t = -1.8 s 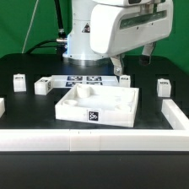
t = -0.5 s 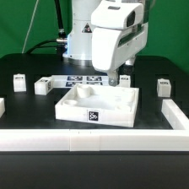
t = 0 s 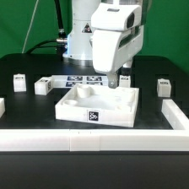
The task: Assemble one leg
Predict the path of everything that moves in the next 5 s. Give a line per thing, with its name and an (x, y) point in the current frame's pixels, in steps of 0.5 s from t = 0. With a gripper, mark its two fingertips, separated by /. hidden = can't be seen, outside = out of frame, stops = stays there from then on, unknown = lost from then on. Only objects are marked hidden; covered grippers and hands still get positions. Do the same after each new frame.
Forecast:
white square tabletop: (100, 104) (100, 104) (100, 104) (96, 106) (96, 106) (98, 108) (106, 113) (118, 116) (126, 117) (132, 117) (134, 118)
gripper: (115, 86)/(125, 76) (109, 94)/(116, 83) (110, 100)/(117, 88) (111, 96)/(114, 92) (112, 94)/(113, 93) (113, 95)/(114, 94) (116, 99)/(116, 97) (118, 102)/(118, 100) (133, 103)/(133, 102) (134, 105)/(133, 100) (135, 109)/(131, 97)

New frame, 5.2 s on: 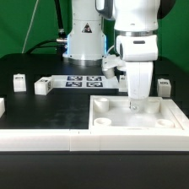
gripper: (134, 109)/(131, 97) (144, 90)/(145, 81) (143, 90)/(149, 81) (141, 85)/(162, 80) (152, 82)/(178, 81) (150, 80)/(176, 80) (149, 78)/(175, 79) (151, 80)/(175, 81) (151, 86)/(175, 87) (158, 87)/(169, 87) (158, 86)/(169, 87)

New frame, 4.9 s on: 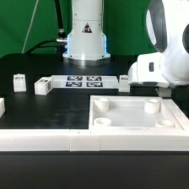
white table leg: (164, 87) (160, 72) (155, 63) (150, 62) (147, 61) (150, 63) (154, 67) (157, 75) (160, 83) (164, 90) (169, 96)
gripper: (158, 87)/(169, 87) (152, 68)/(164, 68) (153, 65)/(165, 66) (142, 62)/(154, 61) (139, 60)/(152, 59) (145, 60)/(158, 59) (146, 64)/(159, 63) (149, 78)/(163, 76) (146, 82)/(160, 80) (154, 87)/(168, 85) (160, 94)/(174, 92)

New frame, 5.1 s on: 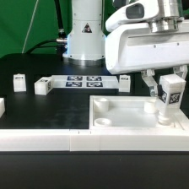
white table leg: (170, 97) (170, 106) (167, 106) (167, 106) (167, 106) (167, 106) (167, 106) (168, 106) stops
gripper: (160, 94)/(174, 92) (160, 103)/(174, 101) (156, 103)/(175, 101) (149, 104)/(181, 101) (151, 94)/(183, 91) (150, 96)/(183, 91) (153, 95)/(184, 86) (162, 95)/(177, 91) (161, 94)/(177, 92) (161, 94)/(178, 95) (165, 92)/(178, 96)

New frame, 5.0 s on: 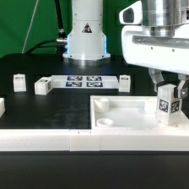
gripper: (165, 92)/(178, 96) (172, 91)/(180, 96) (163, 89)/outside (157, 93)/outside (152, 99)/(187, 96) (159, 99)/(180, 97) (161, 97)/(178, 97) (161, 97)/(176, 99) (166, 96)/(174, 101) (166, 96)/(174, 102) (157, 96)/(187, 103)

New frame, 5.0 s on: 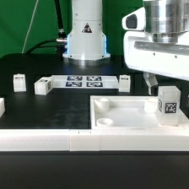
gripper: (157, 96)/(187, 103) (151, 100)/outside (150, 102)/(187, 100) (160, 102)/(177, 101) (158, 101)/(174, 103) (160, 99)/(170, 104) (164, 98)/(165, 104) (161, 95)/(174, 107) (157, 98)/outside (156, 100)/outside (163, 101)/(180, 101)

